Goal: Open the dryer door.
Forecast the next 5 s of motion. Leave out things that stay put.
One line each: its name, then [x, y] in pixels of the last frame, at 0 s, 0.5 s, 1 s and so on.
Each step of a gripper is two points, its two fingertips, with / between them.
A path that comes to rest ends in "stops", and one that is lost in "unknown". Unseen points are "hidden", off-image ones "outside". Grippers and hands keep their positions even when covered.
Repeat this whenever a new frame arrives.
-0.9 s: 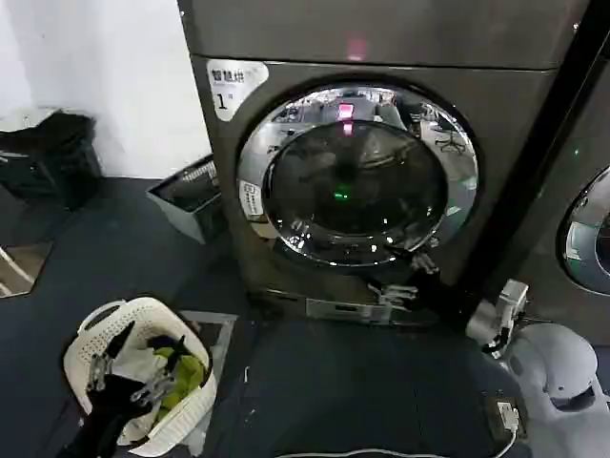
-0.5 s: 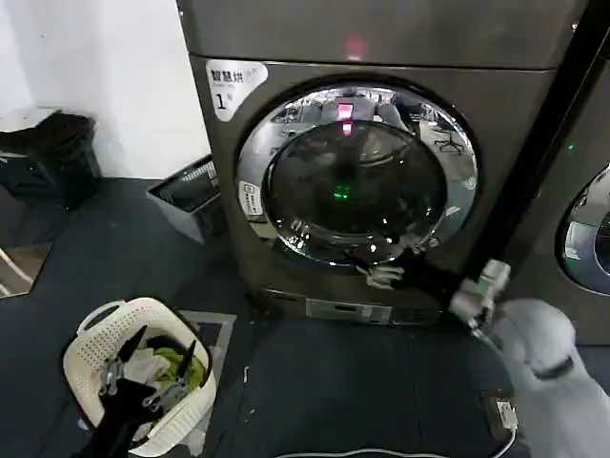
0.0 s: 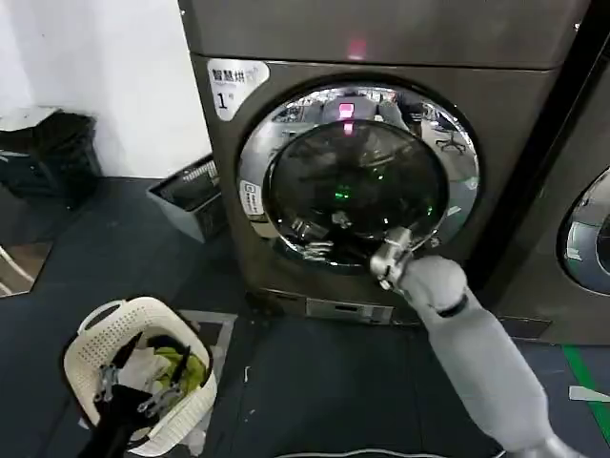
round chrome-rimmed glass dryer door: [358, 176] [358, 176] [358, 176] [356, 178] [360, 201] [365, 225] [392, 247] [434, 269] [476, 291] [524, 303] [554, 301]
left gripper: [142, 331]/[189, 347] [130, 334]/[178, 346] [123, 332]/[172, 346] [113, 320]/[160, 334] [147, 294]/[182, 309] [180, 268]/[205, 285] [240, 266]/[259, 289] [318, 280]/[334, 312] [395, 294]/[410, 336] [455, 300]/[475, 347] [493, 284]/[509, 331]
right gripper: [284, 239]/[310, 214] [257, 222]/[284, 200] [240, 224]/[264, 202] [230, 243]/[254, 214] [275, 305]/[288, 261] [320, 367]/[323, 308] outside outside outside outside outside

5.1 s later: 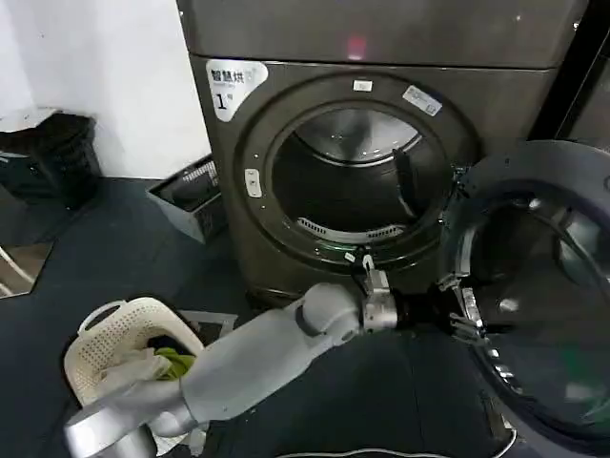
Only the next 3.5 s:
round chrome-rimmed glass dryer door: [559, 300] [575, 285] [581, 272] stops
left gripper: [499, 280]/[515, 327] [504, 253]/[523, 298] [452, 210]/[482, 248] [354, 210]/[389, 238] [232, 267]/[254, 299] [148, 312]/[158, 349] [126, 321]/[132, 360] [109, 328]/[112, 368]

